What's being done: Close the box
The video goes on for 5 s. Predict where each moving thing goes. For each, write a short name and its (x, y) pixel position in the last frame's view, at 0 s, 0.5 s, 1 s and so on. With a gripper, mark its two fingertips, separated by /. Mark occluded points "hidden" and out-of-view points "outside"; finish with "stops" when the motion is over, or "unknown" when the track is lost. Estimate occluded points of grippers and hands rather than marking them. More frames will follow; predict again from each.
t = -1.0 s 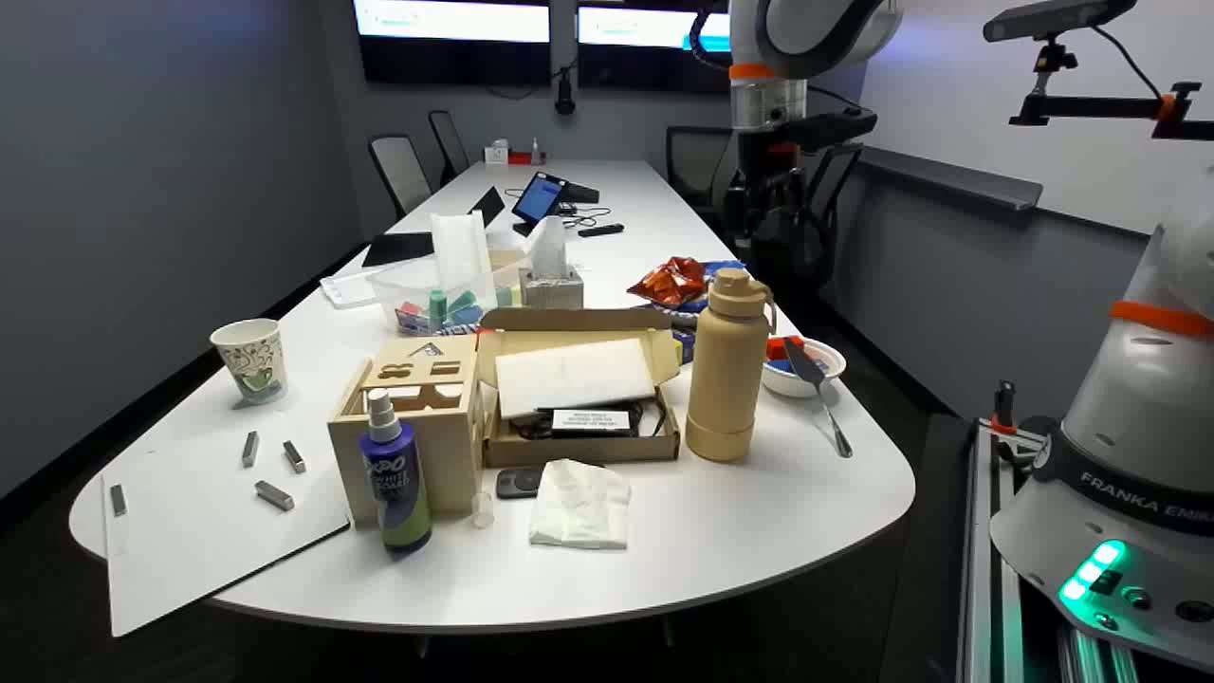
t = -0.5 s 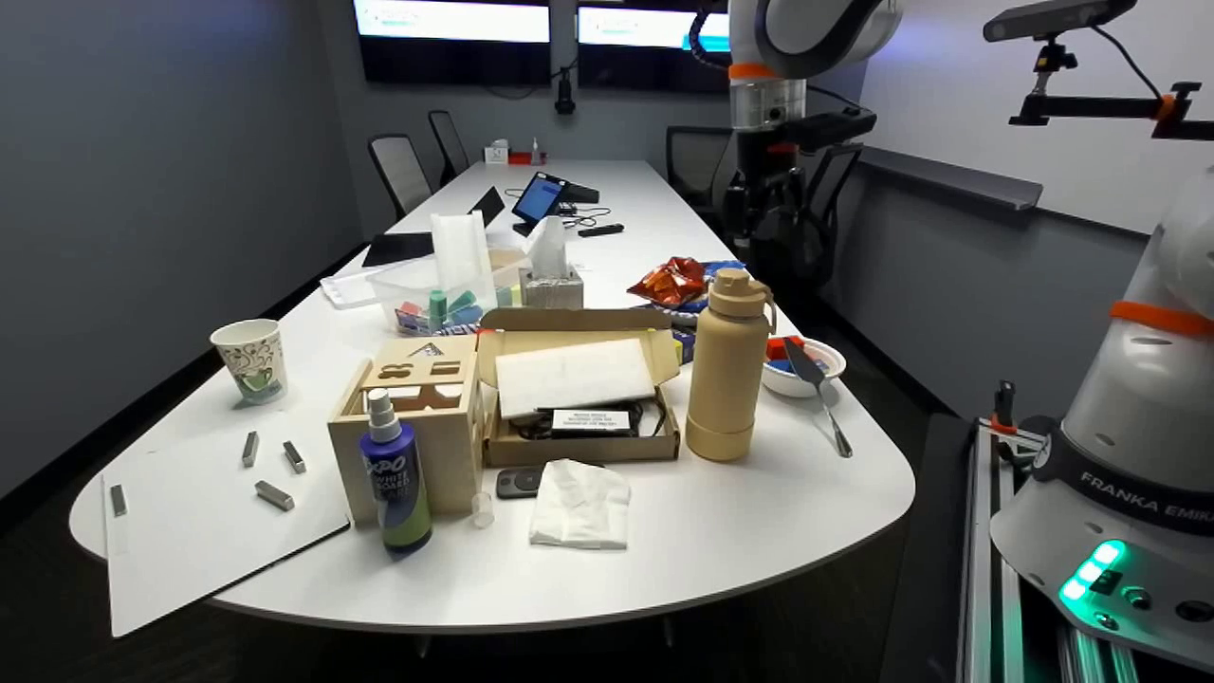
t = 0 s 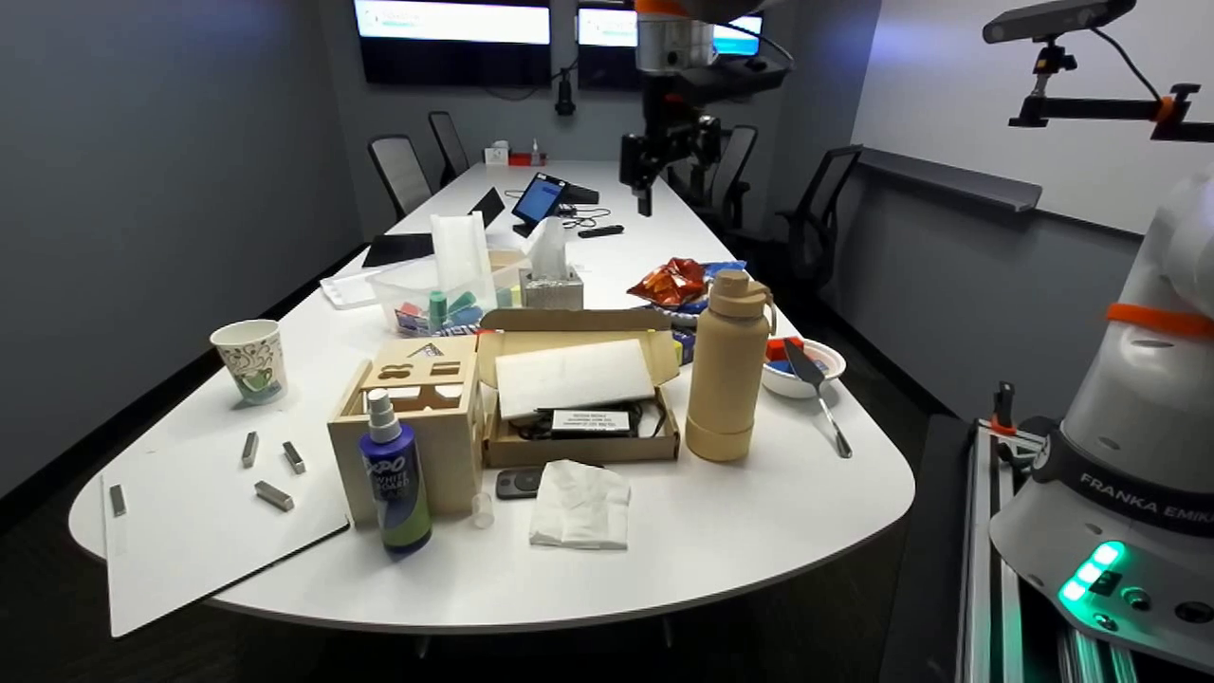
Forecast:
gripper: (696, 197)/(650, 214) (594, 239)/(540, 258) (536, 279)/(480, 298) (525, 290)/(470, 309) (520, 305)/(466, 324) (514, 317)/(459, 335) (502, 322)/(445, 339) (492, 330)/(433, 346) (493, 337)/(432, 356) stops

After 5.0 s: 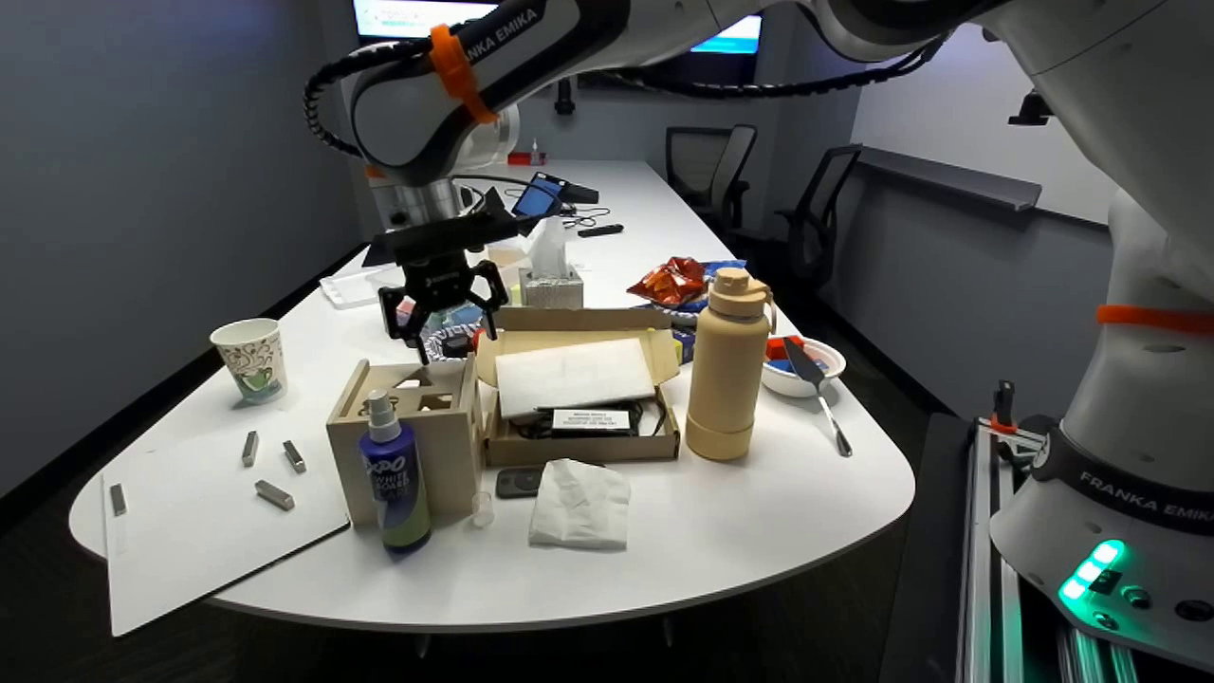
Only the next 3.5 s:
gripper: (491, 338)/(430, 361) (495, 335)/(436, 360) (491, 332)/(433, 359) (493, 327)/(436, 352) (498, 340)/(443, 366) (486, 343)/(429, 370) (484, 346)/(427, 374) (474, 321)/(414, 345)

